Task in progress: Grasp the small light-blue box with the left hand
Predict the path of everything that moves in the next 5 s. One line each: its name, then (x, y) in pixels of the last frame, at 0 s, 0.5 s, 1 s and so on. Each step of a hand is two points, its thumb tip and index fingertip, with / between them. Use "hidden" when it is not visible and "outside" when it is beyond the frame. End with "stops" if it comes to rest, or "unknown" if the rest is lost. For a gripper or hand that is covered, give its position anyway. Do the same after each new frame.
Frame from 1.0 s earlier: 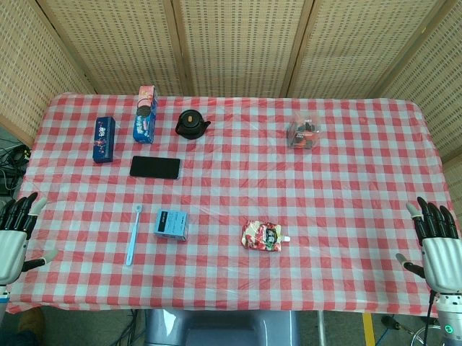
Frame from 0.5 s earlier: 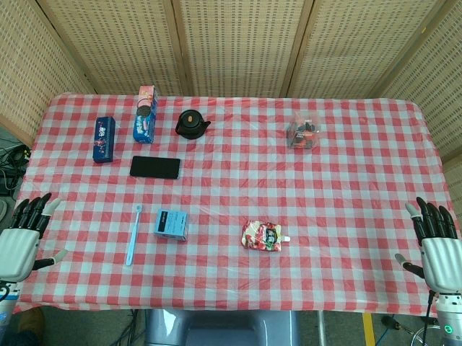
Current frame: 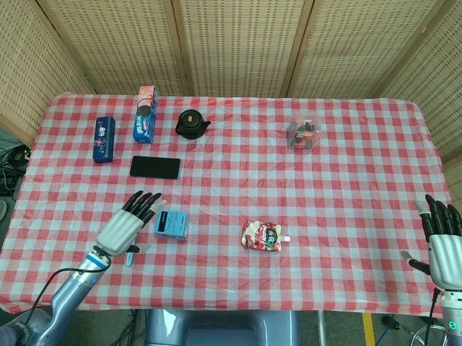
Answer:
small light-blue box: (172, 224) (172, 225) (172, 233) (174, 241) (179, 227) (181, 220) (182, 219) (179, 230) (180, 243) (189, 237) (189, 231)
left robot hand: (149, 246)/(165, 201) (172, 240)/(183, 210) (171, 245)/(182, 214) (174, 251)/(188, 221) (178, 226)/(194, 180) (167, 234)/(188, 190) (173, 234)/(187, 202) (173, 242)/(185, 214) (172, 251)/(186, 221) (178, 235)/(189, 187) (166, 216)/(175, 164)
right robot hand: (403, 252)/(416, 201) (401, 252)/(414, 200) (398, 252)/(409, 200) (397, 251)/(407, 200) stops

